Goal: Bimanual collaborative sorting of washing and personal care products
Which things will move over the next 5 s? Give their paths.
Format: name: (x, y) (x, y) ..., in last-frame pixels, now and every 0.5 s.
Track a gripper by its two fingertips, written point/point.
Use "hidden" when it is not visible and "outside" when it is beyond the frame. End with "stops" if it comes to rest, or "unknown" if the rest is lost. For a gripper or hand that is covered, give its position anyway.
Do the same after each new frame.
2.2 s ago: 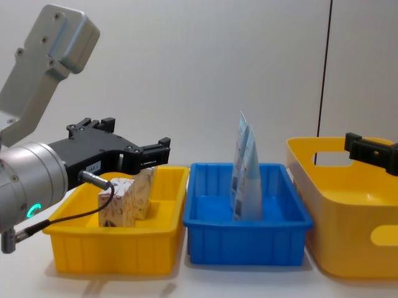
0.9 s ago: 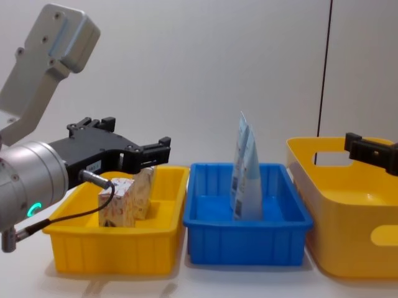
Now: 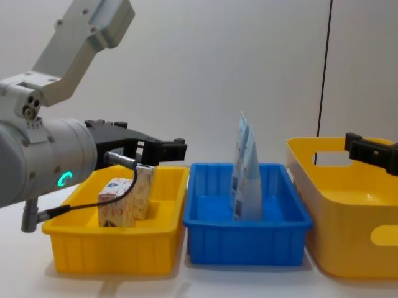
white carton with red floral pattern: (117, 209) (117, 209) (117, 209) (117, 209) (117, 209) (117, 209) (117, 208) (118, 208) (119, 202) (129, 168) (138, 134)
left gripper: (123, 129)/(182, 148) (114, 159)/(177, 174) (106, 173)/(167, 189) (99, 178)/(156, 191) (93, 183)/(147, 195) (90, 189)/(142, 201) (92, 195)/(137, 205) (104, 199)/(130, 206) (106, 194)/(130, 201) (113, 156)/(138, 164) (120, 117)/(146, 127)

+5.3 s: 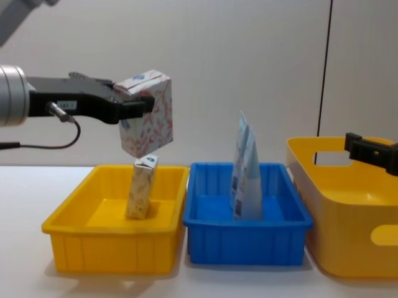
white carton with red floral pattern: (144, 114) (167, 101) (192, 96) (221, 108) (241, 133) (241, 139) (241, 145) (241, 151) stops
left gripper: (124, 94)/(151, 104) (145, 76)/(169, 88) (168, 66)/(189, 80) (198, 72)/(213, 88) (222, 91)/(233, 107) (223, 96)/(234, 113) (224, 101)/(234, 119) (226, 107)/(234, 125) stops
right gripper: (348, 142)/(397, 127) (348, 142)/(397, 127) (348, 142)/(397, 127) (348, 142)/(397, 127) (348, 142)/(397, 127) (350, 145)/(396, 129) (352, 148)/(394, 131) (354, 151)/(392, 133) (377, 167)/(397, 144) (385, 165)/(397, 140) (383, 171)/(388, 142)

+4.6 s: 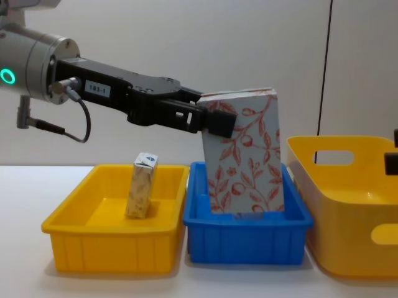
white carton with red floral pattern: (241, 151) (241, 151) (241, 151) (241, 151) (241, 151) (241, 151) (241, 151) (241, 151) (238, 155) (236, 153) (264, 155)
right gripper: (386, 164)/(396, 138) (381, 172)/(385, 142) (367, 174)/(367, 143) (343, 169)/(342, 140) (318, 169)/(317, 140) (298, 171)/(298, 143) (275, 170)/(278, 143) (250, 181)/(256, 152) (236, 180)/(242, 161) (233, 177)/(241, 159) (261, 179)/(269, 161)

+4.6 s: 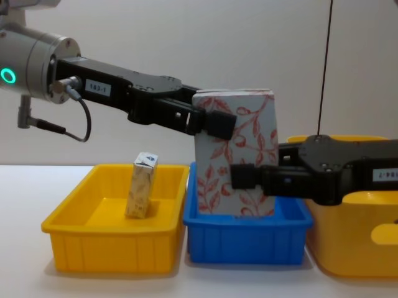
white carton with red floral pattern: (235, 153) (271, 156) (307, 159) (349, 145) (374, 134) (377, 130) (364, 130) (347, 128) (329, 149) (320, 188) (319, 189)
left gripper: (228, 107)/(234, 127) (233, 109)/(231, 129) (238, 111)/(228, 132) stops
right gripper: (233, 176)/(241, 158) (268, 179)/(275, 161) (303, 183)/(310, 165) (343, 166)/(352, 151) (367, 152)/(378, 140) (369, 145)/(384, 135) (354, 142)/(373, 136) (334, 138)/(356, 135) (317, 130)/(348, 128) (310, 122)/(356, 120) (310, 114)/(360, 112)

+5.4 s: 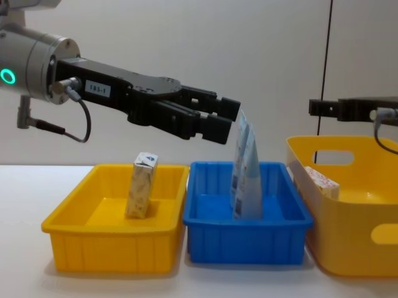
light blue and white tube: (248, 181) (248, 181) (248, 181) (248, 181) (248, 181) (248, 181) (248, 181) (248, 181) (251, 181) (254, 176) (253, 153)
right gripper: (311, 107)/(364, 106) (302, 118)/(358, 113) (284, 129)/(339, 122) (262, 139)/(317, 130) (242, 147)/(297, 137) (233, 149)/(287, 139) (228, 148)/(280, 139) (235, 148)/(271, 140) (241, 147)/(264, 141) (247, 141)/(258, 137) (251, 112)/(262, 109)

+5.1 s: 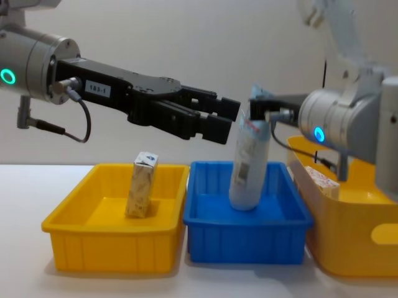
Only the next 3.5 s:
light blue and white tube: (253, 148) (279, 100) (329, 88) (361, 104) (368, 132) (369, 156) (370, 180) (371, 204)
right gripper: (252, 107)/(262, 104) (286, 56)/(297, 54) (339, 43)/(349, 41) (368, 61)/(379, 58) (369, 93)/(381, 89) (355, 91)/(381, 87) (340, 89)/(381, 84) (325, 86)/(382, 82)

